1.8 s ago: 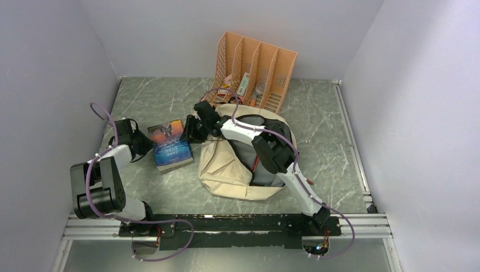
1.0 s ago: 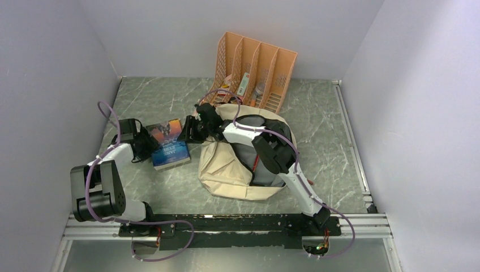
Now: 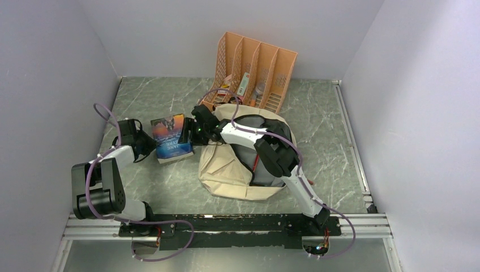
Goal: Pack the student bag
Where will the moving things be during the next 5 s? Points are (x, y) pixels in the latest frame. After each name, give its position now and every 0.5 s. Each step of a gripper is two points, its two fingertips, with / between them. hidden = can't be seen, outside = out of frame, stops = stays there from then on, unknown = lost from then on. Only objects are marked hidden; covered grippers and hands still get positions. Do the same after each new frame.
blue and orange book: (172, 138) (171, 137) (170, 135) (177, 135) (189, 134) (226, 126) (241, 131) (239, 139) (238, 142) (240, 145) (236, 146)
robot's left gripper: (159, 148)/(159, 148) (159, 147)/(160, 147) (159, 147)/(160, 146) (145, 157)/(160, 144) (138, 122)/(156, 113) (175, 97)/(192, 105) (201, 109)/(209, 127) (210, 119)/(214, 139) (212, 122)/(215, 141) (217, 136)/(217, 141) (217, 136)/(217, 142)
robot's right gripper: (180, 142)/(192, 144) (179, 140)/(186, 143) (180, 139)/(184, 141) (184, 136)/(188, 137) (193, 130)/(197, 128) (233, 110)/(237, 108) (246, 117)/(250, 115) (244, 126)/(246, 122) (243, 127)/(244, 122) (243, 129)/(244, 124) (251, 134)/(256, 113)

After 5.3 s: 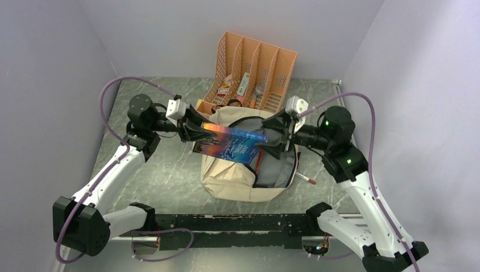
blue and orange book: (230, 144) (227, 138) (225, 136) (226, 134) (235, 124) (254, 114) (275, 109) (303, 101) (318, 99) (323, 100) (322, 102)
robot's left gripper: (216, 128)/(215, 134) (210, 123)/(208, 131) (208, 120)/(206, 128) (209, 114)/(208, 122) (210, 105)/(209, 119) (200, 75)/(211, 87) (205, 101)/(219, 104) (245, 127)/(262, 136) (252, 146)/(269, 157) (249, 149)/(263, 161) (250, 151)/(257, 157)
robot's right gripper: (255, 143)/(262, 122) (256, 140)/(265, 120) (249, 140)/(253, 124) (234, 144)/(236, 131) (238, 137)/(240, 132) (263, 116)/(268, 113) (274, 116)/(280, 116) (304, 107)/(310, 109) (320, 106)/(326, 108) stops

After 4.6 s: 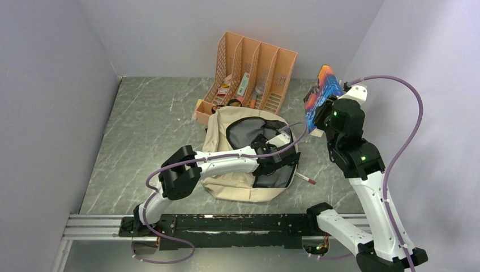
blue and orange book: (323, 100) (321, 103) (311, 117) (290, 136) (271, 149) (263, 150) (254, 150) (251, 150) (252, 150) (252, 151) (251, 155)
robot's left gripper: (248, 150)/(261, 160) (253, 153)/(255, 155) (247, 147)/(247, 147) (245, 144)/(245, 144) (247, 144)/(247, 144) (251, 141)/(251, 141) stops
robot's right gripper: (320, 108)/(326, 110) (318, 110)/(324, 112) (309, 123)/(315, 125) (288, 143)/(293, 145) (272, 154)/(276, 156) (257, 146)/(260, 148) (248, 148)/(251, 150) (246, 152)/(248, 154) (248, 149)/(255, 151) (254, 143)/(266, 145) (271, 132)/(285, 134)

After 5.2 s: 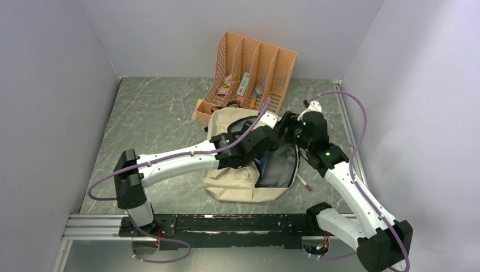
robot's left gripper: (248, 139)/(260, 145) (219, 130)/(236, 132) (228, 139)/(240, 139) (231, 141)/(233, 141) (262, 135)/(262, 136) (288, 152)/(296, 159) (250, 131)/(266, 140) (207, 132)/(225, 135) (203, 139)/(217, 140) (212, 140)/(212, 140) (205, 131)/(205, 131)
robot's right gripper: (274, 127)/(288, 130) (273, 127)/(287, 130) (273, 127)/(287, 131) (273, 128)/(287, 131) (293, 119)/(307, 124) (308, 117)/(322, 124) (304, 118)/(318, 125) (272, 120)/(287, 121) (269, 118)/(282, 115) (263, 119)/(273, 116) (255, 109)/(262, 104)

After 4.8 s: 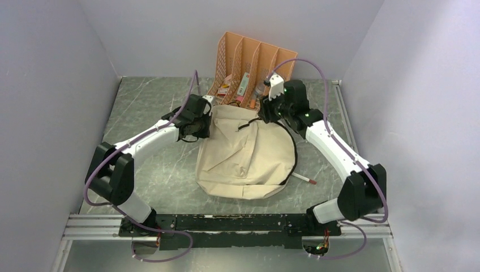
beige backpack: (245, 153) (239, 152) (239, 152) (239, 152) (239, 152) (238, 152) (237, 152) (234, 154) (230, 152) (224, 148) (224, 152)
robot's left gripper: (208, 133)/(208, 133) (203, 130)/(204, 130) (203, 130)/(204, 130) (203, 130)/(204, 130) (203, 130)/(204, 130) (203, 130)/(203, 130) (201, 130)/(201, 130) (200, 130)/(200, 130) (196, 129)/(196, 129) (177, 134)/(177, 133) (162, 137)/(179, 135)
robot's right gripper: (258, 113)/(265, 109) (248, 127)/(253, 118) (246, 123)/(249, 114) (247, 123)/(250, 117) (246, 117)/(246, 117) (252, 122)/(252, 122) (273, 123)/(273, 123) (286, 140)/(286, 140) (284, 131)/(284, 131) (270, 105)/(270, 105) (258, 100)/(258, 100)

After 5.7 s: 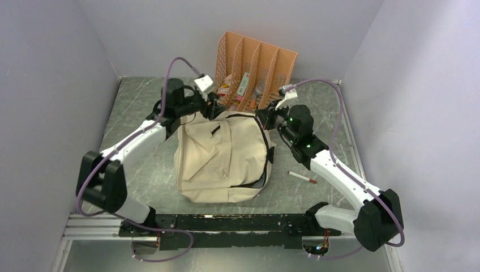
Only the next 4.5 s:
robot's left gripper: (221, 98)/(228, 109) (248, 104)/(248, 118) (248, 117)/(247, 125) (249, 118)/(249, 118) (246, 112)/(246, 113) (240, 109)/(240, 109) (236, 107)/(236, 108) stops
robot's right gripper: (257, 110)/(257, 110) (255, 112)/(255, 112) (256, 112)/(256, 112) (262, 118)/(262, 118) (266, 127)/(266, 127) (262, 130)/(262, 130) (266, 132)/(268, 132) (257, 118)/(262, 118) (251, 128)/(258, 129) (252, 129)/(259, 129)

